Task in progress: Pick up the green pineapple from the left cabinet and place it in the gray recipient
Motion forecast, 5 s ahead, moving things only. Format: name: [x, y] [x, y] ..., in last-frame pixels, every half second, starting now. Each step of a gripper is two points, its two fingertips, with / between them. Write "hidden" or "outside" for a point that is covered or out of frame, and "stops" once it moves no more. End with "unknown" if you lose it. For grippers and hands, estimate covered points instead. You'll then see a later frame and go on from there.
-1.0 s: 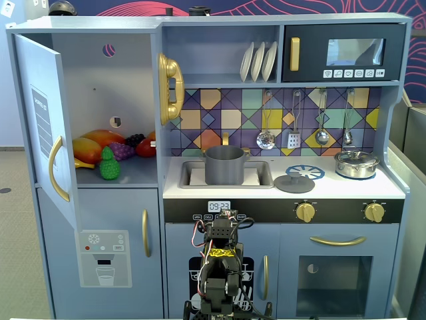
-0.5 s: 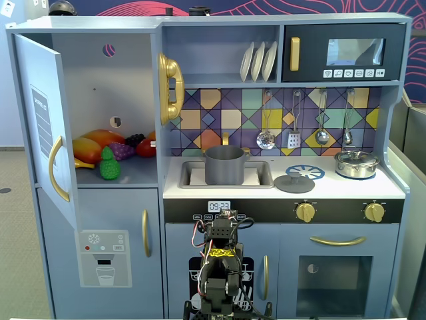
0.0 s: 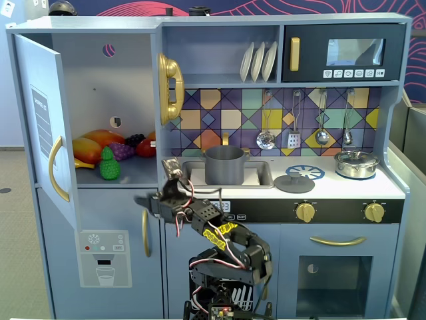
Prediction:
green toy pineapple: [109, 164] [109, 164] [109, 164] [109, 164] [109, 164] [110, 164] [126, 156] [162, 136] [198, 117] [210, 125] hidden
black robot gripper: [134, 199]/[144, 196] [117, 185]/[136, 175] [107, 179]/[132, 167] [101, 176]/[128, 165] [97, 172]/[123, 162] [96, 169]/[119, 161] [111, 158]/[133, 153] [147, 135]/[169, 133] [184, 112]/[206, 114] [200, 123]/[223, 123] [199, 133]/[229, 132]

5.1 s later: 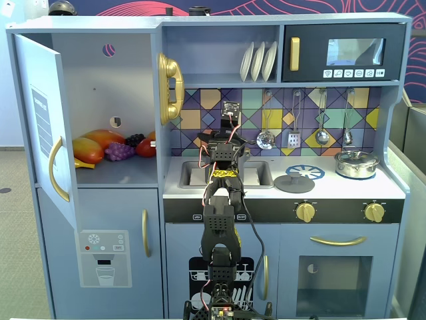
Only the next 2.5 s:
black robot gripper: [198, 135]/[230, 133] [205, 167]/[228, 166] [213, 200]/[225, 200] [218, 225]/[224, 225] [219, 221]/[224, 221] [219, 221]/[224, 221]

